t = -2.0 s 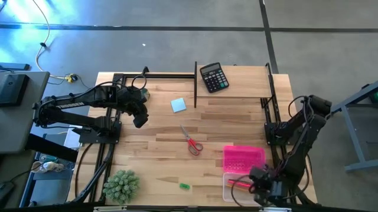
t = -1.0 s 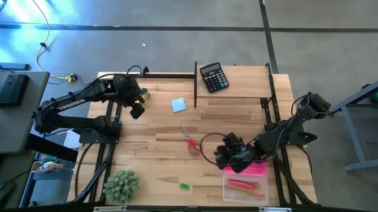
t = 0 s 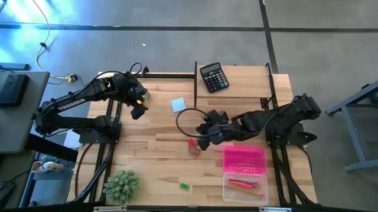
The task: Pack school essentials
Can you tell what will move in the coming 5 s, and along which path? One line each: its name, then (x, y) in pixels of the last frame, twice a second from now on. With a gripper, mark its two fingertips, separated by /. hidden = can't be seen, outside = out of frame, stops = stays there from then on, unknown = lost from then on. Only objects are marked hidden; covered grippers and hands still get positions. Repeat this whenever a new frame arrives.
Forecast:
robot's left gripper: (144, 100)/(148, 109) (152, 98)/(154, 107) (162, 96)/(164, 105) (170, 92)/(171, 102) (161, 94)/(161, 105) (158, 97)/(158, 108) (148, 103)/(150, 112) (141, 106)/(144, 116) stops
robot's right gripper: (197, 129)/(200, 126) (203, 133)/(207, 129) (203, 132)/(207, 129) (202, 133)/(206, 129) (189, 157)/(192, 153) (186, 164)/(189, 159) (187, 179)/(187, 173) (185, 183)/(186, 176) (181, 187)/(183, 176) (184, 190)/(185, 180) (186, 192)/(188, 182)

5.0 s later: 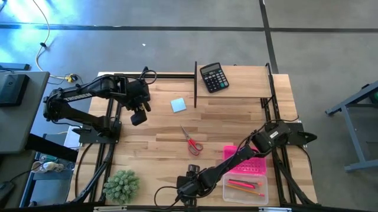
robot's right gripper: (186, 192)/(188, 182) (189, 190)/(189, 185) (191, 189)/(191, 185) (191, 187)/(191, 185) (190, 187)/(190, 186) (192, 191)/(192, 190) (203, 193)/(204, 192) (221, 194)/(222, 194) (235, 203)/(235, 203) (228, 200)/(229, 198) (205, 180)/(211, 175)

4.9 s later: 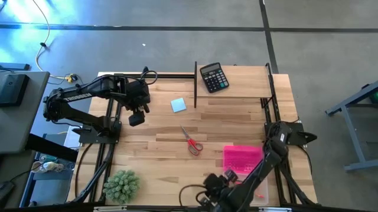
robot's left gripper: (142, 106)/(144, 117) (143, 106)/(144, 117) (145, 99)/(146, 110) (140, 89)/(147, 97) (147, 86)/(154, 92) (166, 88)/(171, 95) (170, 91)/(174, 99) (174, 93)/(177, 101) (176, 93)/(180, 101) (177, 96)/(180, 104) (176, 96)/(180, 106)
robot's right gripper: (208, 185)/(213, 180) (198, 151)/(204, 146) (199, 126)/(205, 121) (201, 108)/(207, 103) (211, 87)/(217, 81) (216, 80)/(221, 74) stops

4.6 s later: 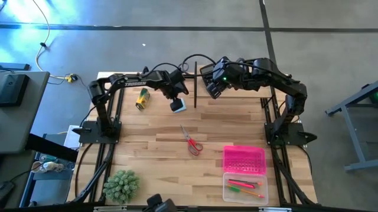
blue sticky note pad: (178, 105) (178, 105) (178, 105) (178, 105) (178, 105) (178, 105) (178, 112) (184, 134) (194, 148) (199, 146) (200, 145)
robot's left gripper: (177, 97)/(180, 105) (176, 96)/(180, 107) (176, 99)/(180, 111) (176, 100)/(180, 112) (176, 100)/(180, 112) (176, 104)/(179, 112) (175, 111)/(177, 119) (184, 129)/(184, 139) (194, 143)/(193, 154) (201, 142)/(199, 154) (201, 141)/(200, 152)

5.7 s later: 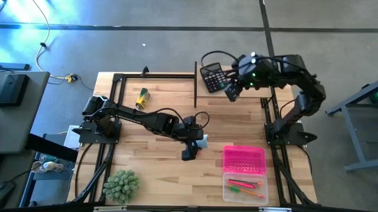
blue sticky note pad: (201, 141) (201, 141) (201, 140) (203, 138) (205, 137) (206, 135) (207, 136) stops
robot's left gripper: (201, 137)/(201, 149) (201, 137)/(201, 149) (201, 136)/(201, 148) (201, 134)/(202, 145) (205, 132)/(207, 144) (207, 131)/(208, 142) (207, 132)/(209, 144) (207, 133)/(208, 145) (208, 133)/(209, 145) (207, 128)/(211, 138) (207, 134)/(209, 144)
robot's right gripper: (224, 84)/(229, 79) (225, 104)/(230, 98) (218, 129)/(222, 125) (209, 139)/(212, 137) (207, 138)/(211, 135) (208, 138)/(210, 136) (209, 138)/(210, 138) (210, 138)/(210, 138) (211, 138)/(211, 138) (212, 137)/(212, 137) (216, 136)/(216, 136)

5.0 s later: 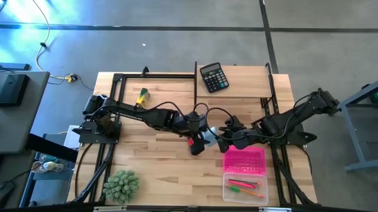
blue sticky note pad: (210, 137) (214, 135) (228, 147) (242, 159) (242, 168) (239, 181) (243, 185) (239, 187) (237, 188) (237, 186) (237, 184)
robot's left gripper: (207, 134)/(209, 144) (206, 135)/(208, 146) (206, 135)/(208, 145) (205, 139)/(206, 149) (205, 139)/(206, 150) (205, 139)/(206, 150) (205, 139)/(206, 150) (205, 139)/(206, 150) (204, 135)/(206, 145) (204, 133)/(206, 143) (198, 126)/(200, 136)
robot's right gripper: (216, 136)/(216, 136) (221, 134)/(221, 134) (236, 137)/(236, 137) (248, 159)/(248, 159) (249, 168)/(249, 168) (244, 181)/(244, 181) (248, 185)/(248, 185) (243, 185)/(243, 185) (241, 188)/(241, 187) (241, 188)/(241, 185) (240, 186)/(240, 183)

